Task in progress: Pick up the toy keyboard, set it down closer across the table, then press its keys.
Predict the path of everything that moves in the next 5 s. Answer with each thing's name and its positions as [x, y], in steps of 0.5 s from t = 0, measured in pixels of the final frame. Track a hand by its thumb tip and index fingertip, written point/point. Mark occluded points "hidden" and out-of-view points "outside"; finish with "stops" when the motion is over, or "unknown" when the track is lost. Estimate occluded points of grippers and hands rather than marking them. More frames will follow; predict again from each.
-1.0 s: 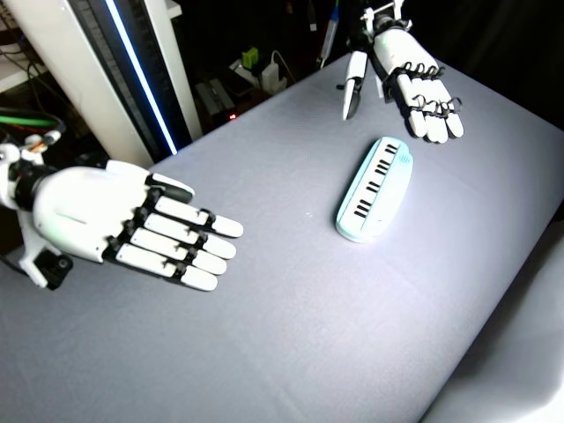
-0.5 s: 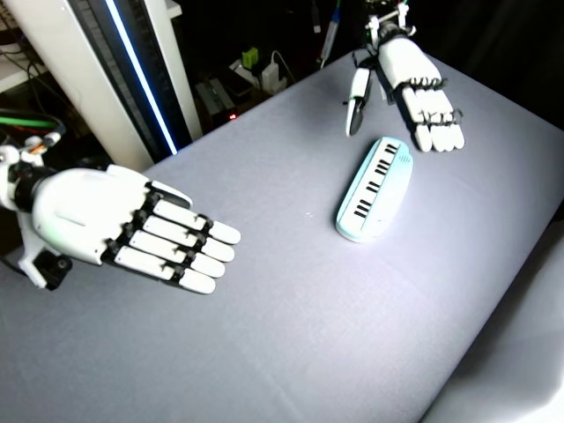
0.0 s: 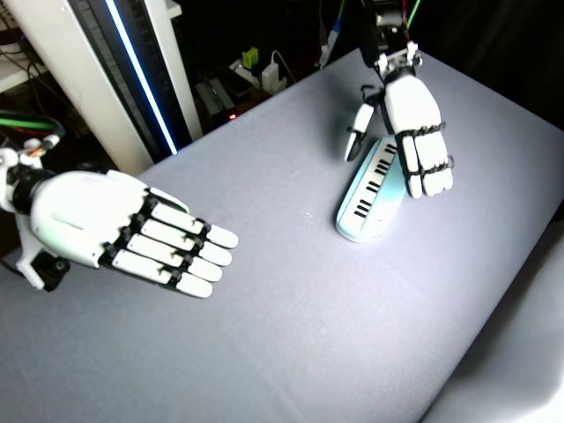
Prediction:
light blue toy keyboard: [375, 189] [375, 189] [377, 189] [347, 200] [317, 211] [291, 232] [278, 249] stops
left robot hand: [188, 211]/[236, 241] [188, 211]/[237, 241] [187, 211]/[236, 242] [188, 196]/[237, 228] [188, 181]/[238, 213] [189, 171]/[239, 200] [197, 172]/[249, 196] [215, 184]/[270, 207] [234, 197]/[290, 218] [244, 201]/[294, 227] [228, 192]/[280, 227]
right robot hand: [348, 160]/[416, 197] [347, 174]/[410, 216] [352, 176]/[405, 216] [326, 183]/[366, 228] [299, 189]/[327, 240] [278, 206]/[293, 265] [283, 206]/[300, 261] [321, 167]/[365, 202] [358, 133]/[424, 148] [373, 125]/[443, 130] [374, 122]/[443, 125]

